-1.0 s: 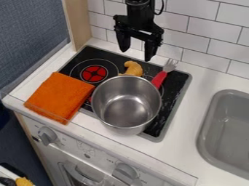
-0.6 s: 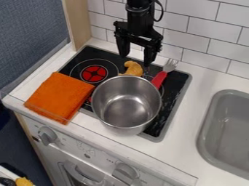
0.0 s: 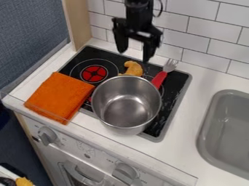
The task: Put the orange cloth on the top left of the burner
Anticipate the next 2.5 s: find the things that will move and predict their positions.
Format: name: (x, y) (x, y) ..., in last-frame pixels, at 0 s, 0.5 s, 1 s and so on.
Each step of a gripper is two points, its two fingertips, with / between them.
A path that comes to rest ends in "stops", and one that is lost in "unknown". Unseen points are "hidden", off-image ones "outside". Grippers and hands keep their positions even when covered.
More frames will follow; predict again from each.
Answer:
orange cloth: (60, 97) (60, 97) (60, 97) (64, 91) (71, 80) (76, 71)
black robot gripper: (121, 52)/(146, 62) (84, 29)/(110, 37) (42, 56)/(64, 64) (41, 69)/(61, 78) (53, 68)/(72, 75) (62, 66)/(81, 73)

